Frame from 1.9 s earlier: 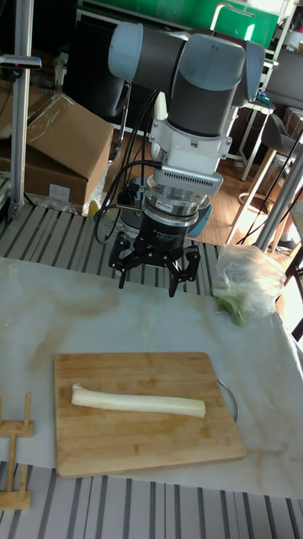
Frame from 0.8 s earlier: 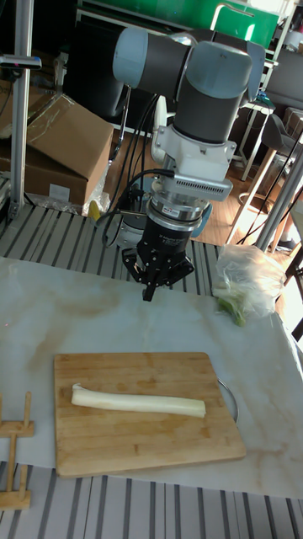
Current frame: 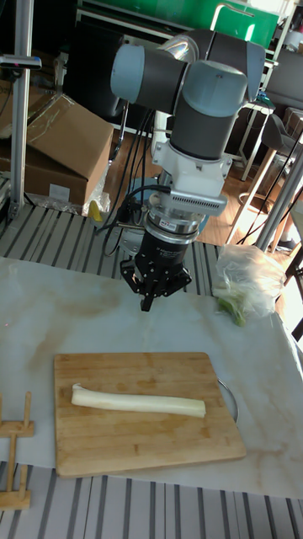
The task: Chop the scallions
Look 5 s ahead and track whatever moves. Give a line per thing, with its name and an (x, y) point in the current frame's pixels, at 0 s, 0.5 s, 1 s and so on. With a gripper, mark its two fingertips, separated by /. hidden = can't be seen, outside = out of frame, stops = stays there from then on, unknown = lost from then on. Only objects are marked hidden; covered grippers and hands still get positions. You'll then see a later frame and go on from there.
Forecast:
black two-finger gripper: (143, 310)/(147, 311) (142, 311)/(146, 312) (141, 312)/(145, 313) (141, 313)/(145, 314) (146, 317)/(150, 318) (153, 318)/(157, 318) (159, 318)/(163, 319) (158, 318)/(162, 319) (158, 320)/(162, 320) stops

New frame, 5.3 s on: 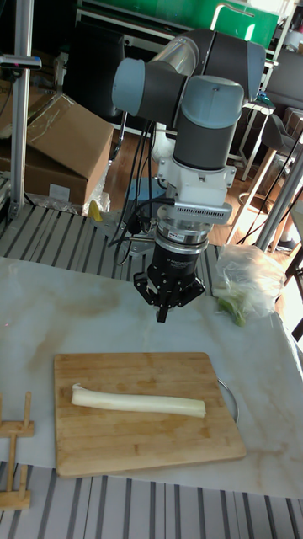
black two-finger gripper: (159, 322)/(163, 322) (160, 321)/(164, 321) (160, 320)/(165, 320) (161, 318)/(165, 319) (161, 316)/(165, 317) (159, 314)/(162, 314) (156, 315)/(160, 316) (154, 320)/(158, 321) (147, 326)/(151, 327) (132, 336)/(136, 337) (117, 345)/(121, 346)

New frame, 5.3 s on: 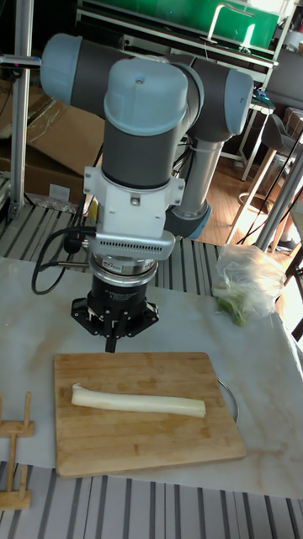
black two-finger gripper: (107, 351)/(112, 352) (105, 354)/(110, 355) (97, 358)/(103, 359) (69, 366)/(77, 367) (40, 375)/(52, 376) (35, 375)/(48, 377) (47, 371)/(59, 372) (23, 373)/(33, 374) (0, 375)/(6, 376) outside outside

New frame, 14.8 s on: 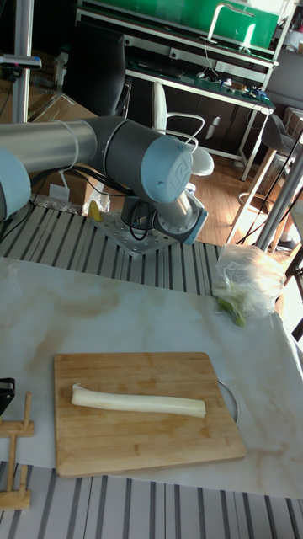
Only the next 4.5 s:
wooden peg rack: (13, 456) (13, 456) (13, 456) (12, 457) (11, 459) (9, 459) (6, 460) stops

